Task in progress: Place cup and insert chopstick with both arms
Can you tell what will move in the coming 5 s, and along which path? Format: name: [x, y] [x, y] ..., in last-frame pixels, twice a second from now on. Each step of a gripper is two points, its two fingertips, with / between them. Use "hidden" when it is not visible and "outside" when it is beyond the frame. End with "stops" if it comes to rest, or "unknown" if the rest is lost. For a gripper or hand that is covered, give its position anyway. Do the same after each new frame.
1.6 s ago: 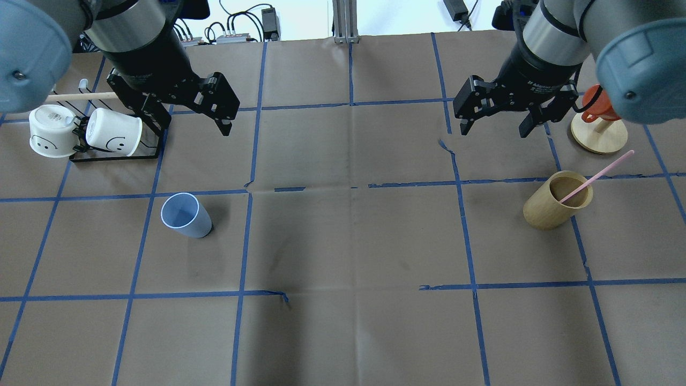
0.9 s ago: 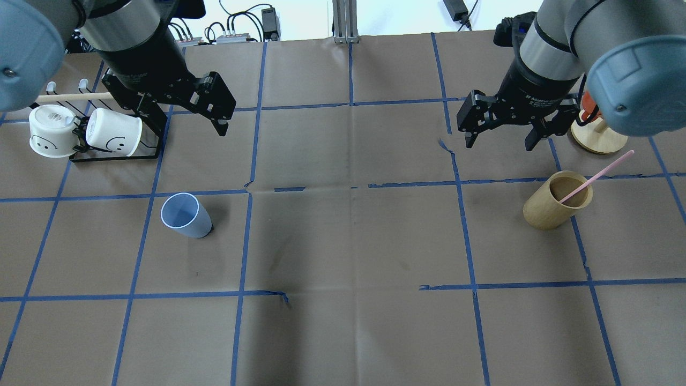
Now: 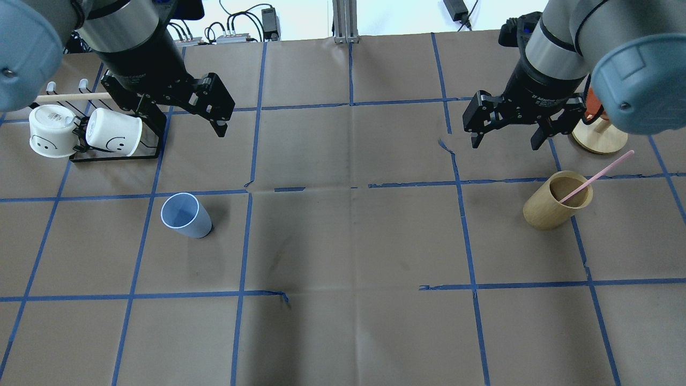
light blue cup: [187, 216] [187, 216] [187, 216] [187, 216] [187, 216] [187, 215] [193, 212] [198, 210] [245, 194] [306, 183] [336, 181]
robot's left gripper: [166, 126]/[222, 132] [166, 132]/[220, 136] [156, 154]/[203, 155] [166, 178]/[209, 179] [178, 199]/[218, 200] [183, 214]/[223, 214] [197, 218]/[215, 218] [208, 207]/[210, 207] [254, 187]/[256, 187] [325, 172]/[327, 172] [354, 173]/[356, 173]
robot's right gripper: [476, 144]/[530, 146] [507, 140]/[558, 136] [580, 144]/[612, 125] [612, 185]/[620, 149] [613, 183]/[611, 141] [606, 184]/[598, 143] [612, 193]/[598, 153] [620, 199]/[605, 160] [616, 195]/[606, 167] [615, 193]/[606, 170] [613, 185]/[609, 172]

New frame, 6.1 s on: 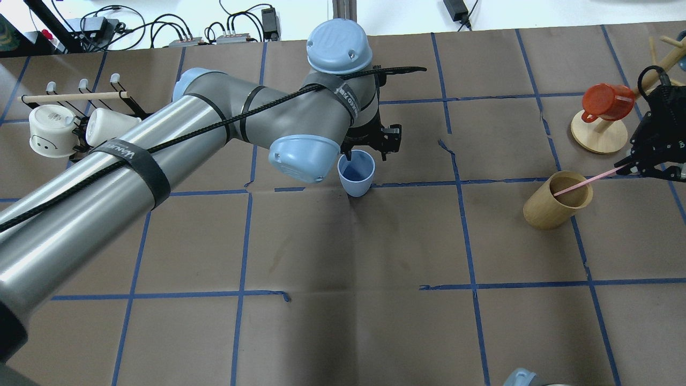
pink chopstick: [590, 180] [592, 164] [595, 148] [583, 126] [544, 106] [480, 108] [409, 125] [389, 136] [377, 147] [372, 157] [373, 166]
robot's left gripper: [354, 156]/[379, 156] [309, 133]/[357, 136] [226, 126]/[280, 124] [196, 133]/[253, 130] [186, 136]/[244, 132] stops
robot's right gripper: [619, 172]/[618, 168] [630, 156]/[629, 152] [640, 135]/[640, 130] [638, 105]/[637, 100] [593, 87]/[594, 82] [504, 86]/[506, 81] [431, 113]/[433, 110] [409, 123]/[412, 119] [400, 135]/[402, 131] [392, 149]/[394, 145] [386, 152]/[390, 146]

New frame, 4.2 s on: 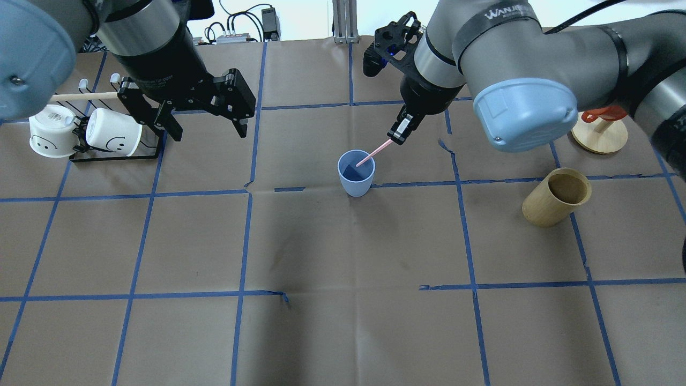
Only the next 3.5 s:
pink chopstick: [375, 152] [370, 160] [376, 169] stops
robot's right gripper: [397, 140]/[399, 137] [389, 151]/[392, 147] [382, 154]/[392, 140] [389, 136]/[417, 104] [456, 111]/[504, 92] [477, 119]/[534, 119] [472, 127]/[531, 131] [478, 130]/[539, 133]

